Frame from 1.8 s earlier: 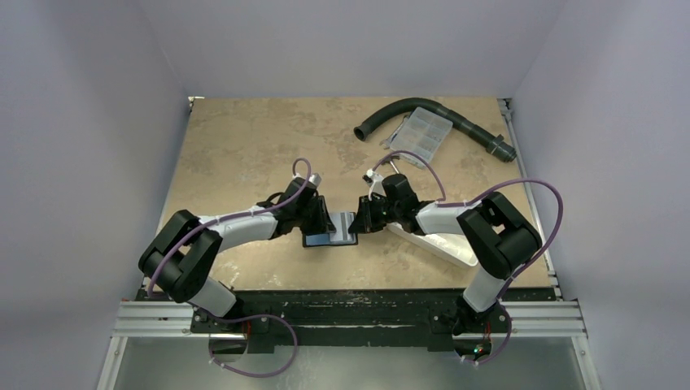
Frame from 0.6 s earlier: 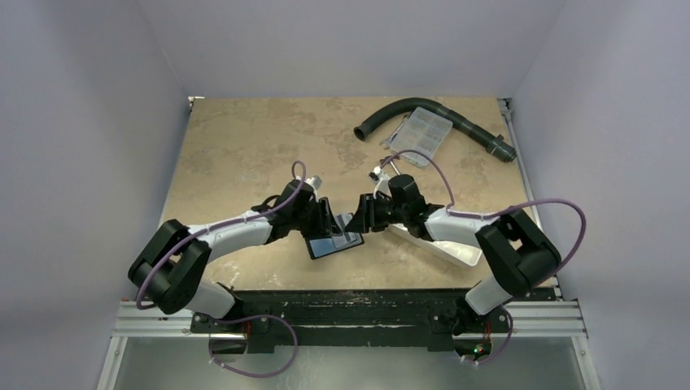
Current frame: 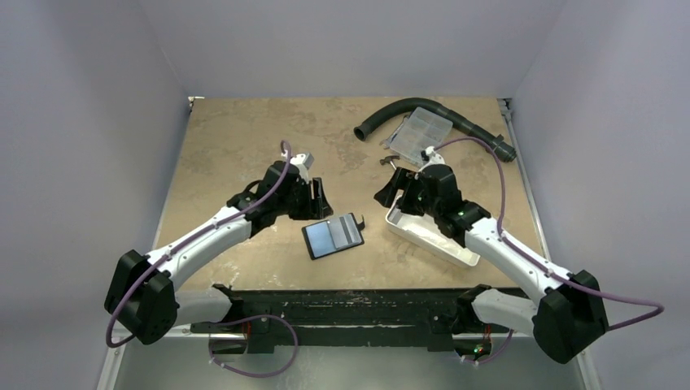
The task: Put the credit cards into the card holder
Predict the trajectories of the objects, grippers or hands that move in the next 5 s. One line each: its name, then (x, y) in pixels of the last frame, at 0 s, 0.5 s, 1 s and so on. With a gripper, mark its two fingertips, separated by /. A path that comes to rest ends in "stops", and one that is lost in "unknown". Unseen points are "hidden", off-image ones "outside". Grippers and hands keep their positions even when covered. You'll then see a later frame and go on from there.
white rectangular tray: (434, 232) (434, 232) (434, 232) (433, 231) (429, 229) (419, 223) stops
gray credit card with black stripe: hidden (403, 210) (403, 210) (402, 210) (399, 209) (393, 205) (397, 206) (353, 198) (336, 220) (336, 226) (340, 228)
robot's left gripper: (316, 211)/(331, 211) (305, 204)/(321, 206) (304, 203)/(321, 206) (304, 204)/(321, 206) (305, 204)/(322, 207) (305, 204)/(321, 207) (307, 213)/(323, 215) (315, 238)/(323, 237) (314, 242)/(320, 242) stops
robot's right gripper: (376, 196)/(397, 201) (385, 204)/(407, 218) (378, 202)/(400, 217) (382, 201)/(399, 214) (387, 202)/(394, 208) (391, 205)/(393, 207) (401, 210)/(401, 211) (352, 205)/(352, 205) (338, 227)/(338, 227) (341, 226)/(341, 226) (339, 233)/(339, 233)

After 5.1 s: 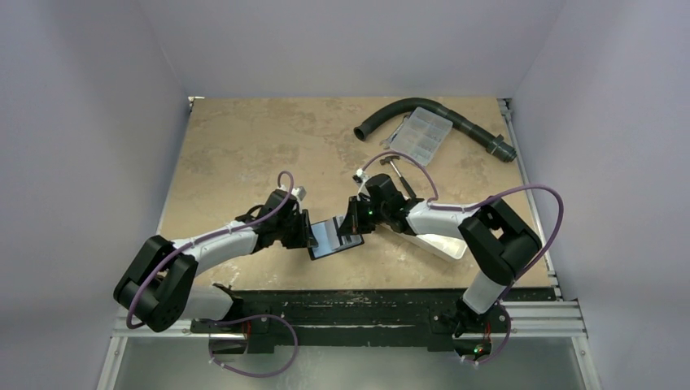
robot's right gripper: (339, 233)/(339, 233) (341, 234)/(341, 234) (338, 237)/(338, 237) (335, 237)/(335, 237) (334, 235)/(338, 235) (339, 234)/(344, 234) (332, 236)/(334, 236) (323, 240)/(327, 239) (320, 235)/(331, 232) (320, 234)/(330, 231) (328, 239)/(328, 239)

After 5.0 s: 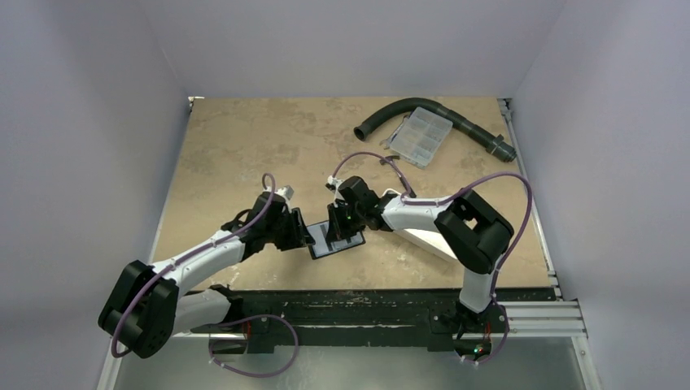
robot's left gripper: (306, 243)/(314, 241) (312, 242)/(319, 240) (310, 244)/(319, 241) (312, 244)/(319, 242) (315, 243)/(321, 241) (321, 238)/(326, 236) (330, 234)/(336, 232) (332, 234)/(338, 232) (332, 234)/(338, 232) (331, 234)/(338, 232) (317, 220)/(333, 218)
robot's right gripper: (328, 239)/(329, 239) (328, 235)/(328, 235) (327, 235)/(328, 235) (327, 235)/(328, 235) (327, 235)/(327, 235) (327, 236)/(330, 235) (342, 218)/(349, 218) (343, 234)/(352, 233) (336, 240)/(340, 239) stops

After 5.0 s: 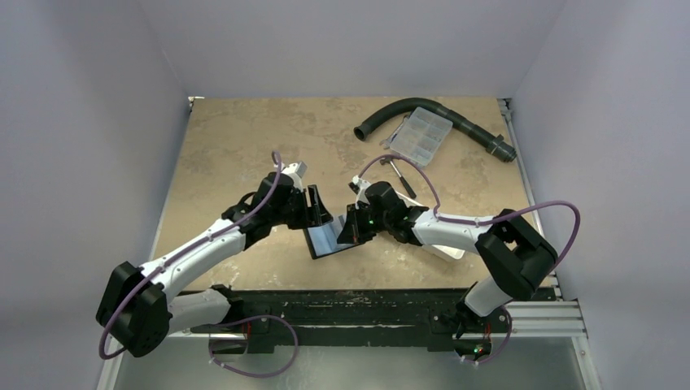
robot's left gripper: (315, 220)/(331, 218) (320, 218)/(333, 216) (327, 219)/(340, 217) (330, 218)/(343, 216) (323, 230)/(336, 228) (318, 223)/(332, 222) (331, 229)/(339, 228) (340, 231)/(347, 229) (342, 220)/(352, 219) (334, 217)/(344, 216) (333, 219)/(343, 218)
robot's right gripper: (339, 239)/(340, 239) (339, 239)/(340, 239) (339, 239)/(340, 239) (339, 239)/(340, 239) (344, 238)/(352, 236) (352, 232)/(362, 229) (368, 199)/(382, 200) (376, 191)/(395, 200) (372, 195)/(390, 204) (369, 193)/(384, 202) (374, 196)/(377, 199)

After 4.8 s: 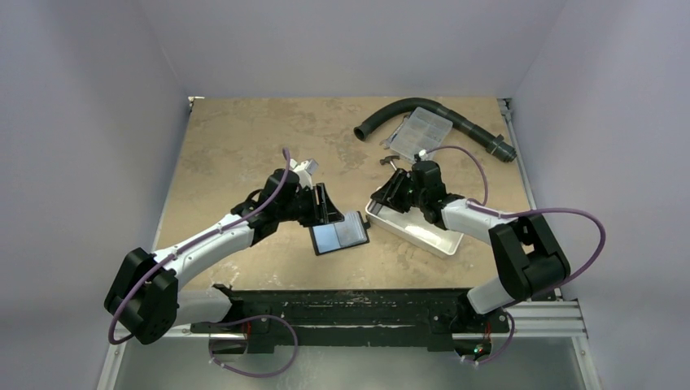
white rectangular tray: (415, 221) (403, 212) stops
silver patterned credit card: (381, 203) (371, 199) (371, 199) (365, 202) (353, 212) (349, 213) (333, 219) (319, 231) (325, 241) stops
robot's left gripper: (333, 219)/(343, 218) (333, 219)/(343, 218) (332, 221)/(343, 220) (340, 221)/(351, 220) (339, 207)/(348, 206) (345, 216)/(347, 215) (324, 217)/(324, 216) (318, 240)/(318, 240) (323, 243)/(324, 242) stops
robot's right gripper: (372, 196)/(379, 200) (376, 197)/(376, 197) (379, 196)/(379, 197) (369, 198)/(369, 198) (362, 211)/(362, 211) (360, 210)/(360, 209) (355, 209)/(360, 207) (345, 225)/(346, 225) (352, 227)/(352, 227) stops

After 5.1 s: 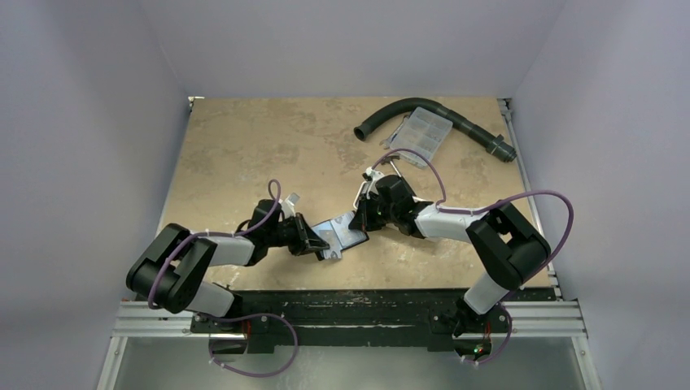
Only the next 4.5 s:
silver patterned credit card: (330, 243) (332, 237) (332, 242) (331, 243) (332, 243) (334, 240) (335, 235) stops
robot's left gripper: (328, 245)/(328, 245) (328, 239)/(329, 239) (329, 243)/(330, 242) (328, 245)/(329, 244) (329, 246)/(329, 245) (330, 244)/(330, 244) (331, 237)/(331, 237) (329, 235)/(330, 234) (329, 235)/(330, 235) (336, 234)/(337, 234)

